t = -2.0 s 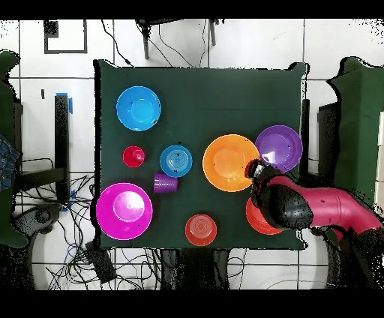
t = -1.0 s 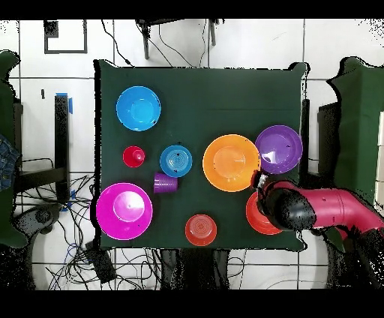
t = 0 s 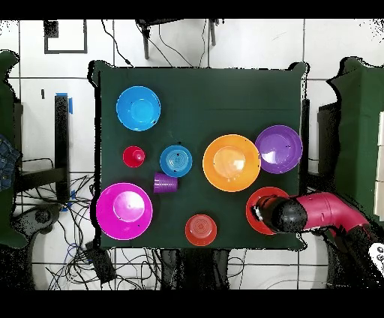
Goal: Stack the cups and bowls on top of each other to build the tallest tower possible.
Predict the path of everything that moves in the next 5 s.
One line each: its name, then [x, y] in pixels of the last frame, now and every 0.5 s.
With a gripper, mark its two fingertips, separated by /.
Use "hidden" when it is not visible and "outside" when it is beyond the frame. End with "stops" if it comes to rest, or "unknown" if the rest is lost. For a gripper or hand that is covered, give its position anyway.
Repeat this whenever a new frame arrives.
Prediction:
large red bowl: [269, 211] [269, 211] [270, 210] [270, 210] [270, 210] [270, 210] [269, 209] [265, 208] [264, 207] [265, 205] [262, 201]
gripper: [256, 207]/[266, 202] [262, 204]/[271, 198] [271, 199]/[281, 194] [279, 197]/[289, 191] [283, 193]/[293, 187] [278, 190]/[288, 185] [274, 190]/[279, 188] [276, 190]/[278, 189] [286, 196]/[286, 196] [289, 200]/[289, 200] [285, 194]/[285, 194]

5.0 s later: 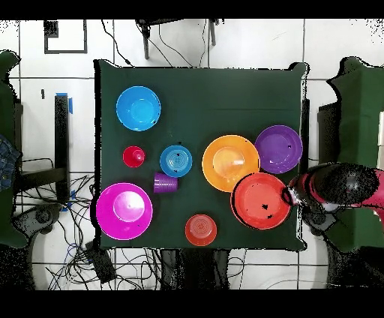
large red bowl: [262, 201] [255, 178] [241, 159] [229, 154] [224, 153] [225, 154] [229, 155] stops
large orange bowl: [231, 163] [231, 163] [231, 163] [232, 161] [230, 157] stops
gripper: [285, 194]/[285, 194] [277, 169]/[277, 169] [263, 149]/[263, 149] [248, 140]/[248, 140] [243, 139]/[243, 139] [243, 143]/[245, 143] [246, 142]/[257, 139] [246, 138]/[257, 135] [223, 137]/[234, 134] [211, 161]/[222, 157] [202, 167]/[213, 163]

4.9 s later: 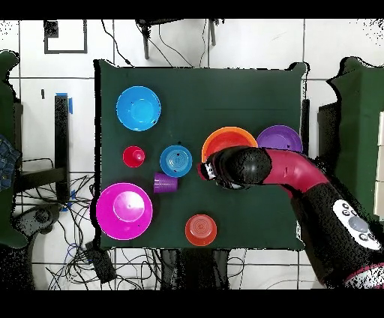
gripper: [204, 168]/[215, 164] [188, 153]/[200, 150] [168, 143]/[180, 141] [160, 128]/[172, 126] [155, 115]/[167, 113] [152, 113]/[164, 112] [148, 108]/[160, 108] [140, 115]/[152, 114] [133, 129]/[145, 128] [130, 141]/[141, 140] [131, 149]/[143, 147]

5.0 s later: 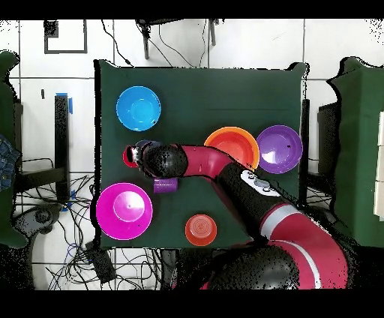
gripper: [131, 148]/[143, 147] [138, 152]/[150, 149] [146, 154]/[157, 152] [147, 151]/[158, 150] [146, 153]/[157, 152] [144, 158]/[155, 156] [145, 160]/[156, 159] [145, 159]/[156, 158] [157, 154]/[168, 153] [174, 148]/[185, 147] [167, 149]/[178, 149]

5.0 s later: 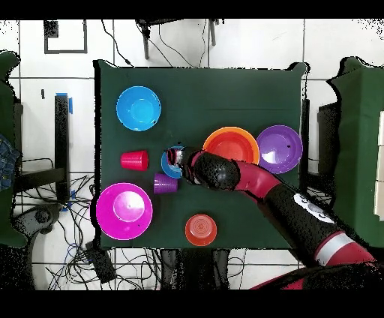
gripper: [166, 150]/[177, 150] [145, 152]/[156, 151] [136, 150]/[146, 149] [131, 155]/[141, 153] [130, 156]/[140, 154] [135, 159]/[145, 157] [140, 159]/[150, 158] [138, 159]/[148, 158] [132, 159]/[142, 159] [128, 158]/[137, 158] [126, 156]/[135, 156]

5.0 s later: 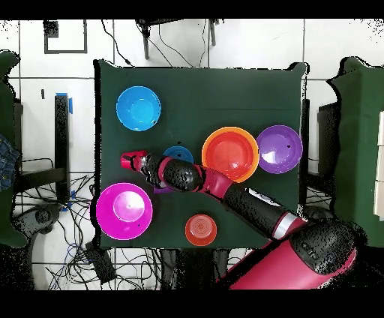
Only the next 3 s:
red cup: [135, 160] [134, 160] [133, 160] [138, 159] [162, 152] [188, 138] [205, 128]
small blue bowl: [178, 162] [178, 162] [178, 162] [178, 162] hidden [193, 169] [193, 168]
gripper: [127, 156]/[136, 156] [128, 153]/[133, 153] [128, 154]/[128, 154] [132, 156]/[132, 156] [154, 155]/[154, 155] [186, 137]/[186, 137] [202, 127]/[202, 127]

